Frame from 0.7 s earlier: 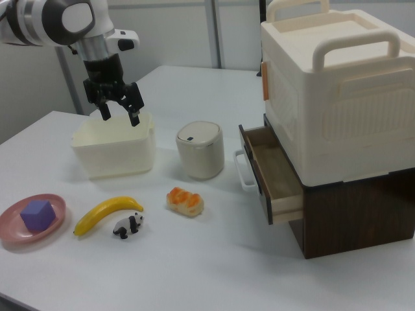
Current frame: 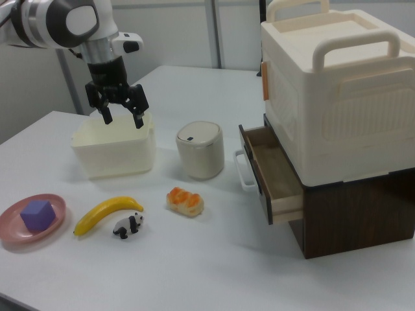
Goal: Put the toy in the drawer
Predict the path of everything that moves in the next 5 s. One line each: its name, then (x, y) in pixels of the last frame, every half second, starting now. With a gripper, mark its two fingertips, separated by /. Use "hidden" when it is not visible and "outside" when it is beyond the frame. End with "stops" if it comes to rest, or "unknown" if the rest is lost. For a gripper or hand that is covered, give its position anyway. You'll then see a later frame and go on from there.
panda toy: (128, 225) (128, 225) (128, 225) (128, 225) (132, 214) (158, 165) (209, 147) (242, 137) hidden hidden hidden
gripper: (141, 128)/(112, 124) (140, 164)/(112, 160) (140, 210)/(118, 201) (138, 223)/(122, 213) (137, 225)/(129, 220) (167, 166)/(155, 164) (218, 134)/(204, 138) (270, 132)/(256, 139) (274, 121)/(246, 136) (223, 126)/(195, 134) (161, 124)/(135, 123)

